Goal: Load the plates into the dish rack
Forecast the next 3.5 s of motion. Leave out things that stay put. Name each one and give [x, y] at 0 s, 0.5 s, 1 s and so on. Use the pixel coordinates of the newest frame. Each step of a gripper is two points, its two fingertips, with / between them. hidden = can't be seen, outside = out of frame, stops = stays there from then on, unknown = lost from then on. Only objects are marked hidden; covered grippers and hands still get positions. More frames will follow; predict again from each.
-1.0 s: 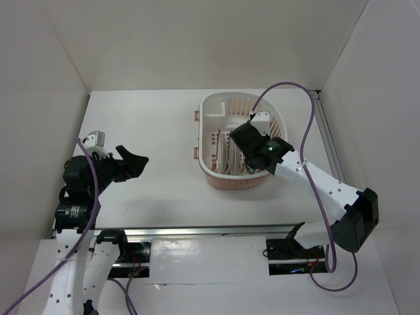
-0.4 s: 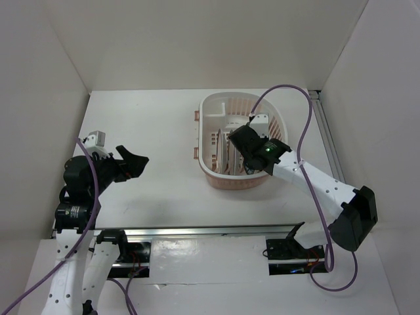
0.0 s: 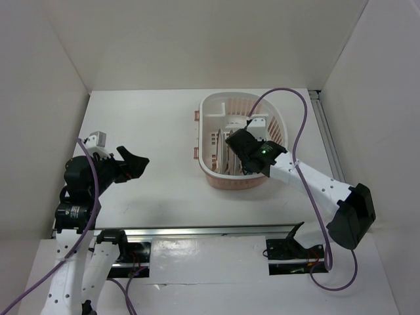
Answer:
robot's left gripper: [129, 162]/[148, 158] [129, 162]/[148, 158] [129, 162]/[148, 158] [129, 162]/[148, 158] [129, 162]/[148, 158] [129, 163]/[147, 159] [125, 164]/[145, 160] [113, 170]/[134, 167]
robot's right gripper: [257, 156]/[258, 156] [255, 157]/[257, 157] [248, 160]/[255, 160] [246, 157]/[255, 157] [236, 152]/[258, 152] [239, 153]/[267, 151] [264, 160]/[292, 159] [284, 171]/[310, 170]

